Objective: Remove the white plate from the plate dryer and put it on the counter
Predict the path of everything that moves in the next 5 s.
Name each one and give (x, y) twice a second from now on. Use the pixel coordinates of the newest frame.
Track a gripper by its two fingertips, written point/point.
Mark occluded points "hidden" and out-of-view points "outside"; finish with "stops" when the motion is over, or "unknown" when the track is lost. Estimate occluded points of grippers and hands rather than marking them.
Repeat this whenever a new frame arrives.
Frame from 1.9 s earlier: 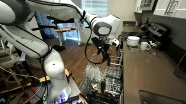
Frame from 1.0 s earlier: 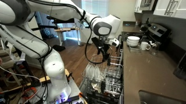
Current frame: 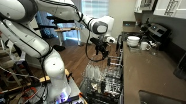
gripper: (103, 60)/(97, 55) (105, 60)/(98, 57) (104, 60)/(97, 59) (102, 64)/(95, 63) (102, 65)/(95, 64) (102, 65)/(95, 64) (100, 67)/(94, 65) (100, 69)/(96, 68) (99, 69)/(97, 68) stops

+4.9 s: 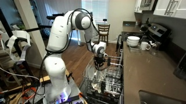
white plate: (98, 74) (97, 74) (98, 73) (98, 73) (98, 69) (99, 65) (100, 63) (103, 63) (107, 62) (109, 62) (109, 60)
gripper: (98, 69)/(97, 69) (98, 69)/(97, 68) (98, 69)/(97, 69) (97, 69)/(97, 68) (97, 65)/(97, 65) (98, 60)/(97, 59) (99, 57)/(98, 57) (100, 57)/(99, 57) (103, 57)/(102, 57) (105, 57)/(105, 58) (105, 56)/(104, 56)

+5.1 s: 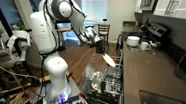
white plate: (109, 60) (109, 57) (110, 55) (110, 55) (111, 56) (112, 55) (116, 57) (119, 60) (119, 60) stops
gripper: (104, 56)/(104, 56) (104, 53)/(103, 53) (105, 52)/(105, 52) (105, 52)/(105, 52) (105, 52)/(105, 52) (107, 51)/(106, 51) (110, 53)/(110, 54) (113, 56)/(112, 56) (113, 56)/(112, 56) (113, 56)/(113, 56) (114, 56)/(114, 56)

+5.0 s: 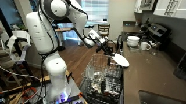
white plate: (120, 60) (123, 61) (127, 62) (129, 63) (132, 63) stops
gripper: (114, 56)/(114, 56) (116, 57)/(116, 57) (120, 58)/(120, 58) (124, 58)/(123, 59) (125, 60)/(124, 61) (125, 61)/(124, 61) (124, 62)/(122, 63) (124, 61)/(120, 63) (124, 61)/(121, 63) (125, 59)/(121, 62) (126, 59)/(121, 62)

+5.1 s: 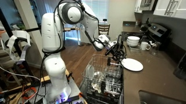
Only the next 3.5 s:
gripper: (126, 59)/(121, 62) (127, 59)/(123, 63) (125, 57)/(121, 60) (116, 53)/(112, 56) (112, 49)/(106, 54) (107, 49)/(101, 53) (104, 51)/(97, 54) (102, 53)/(95, 54)

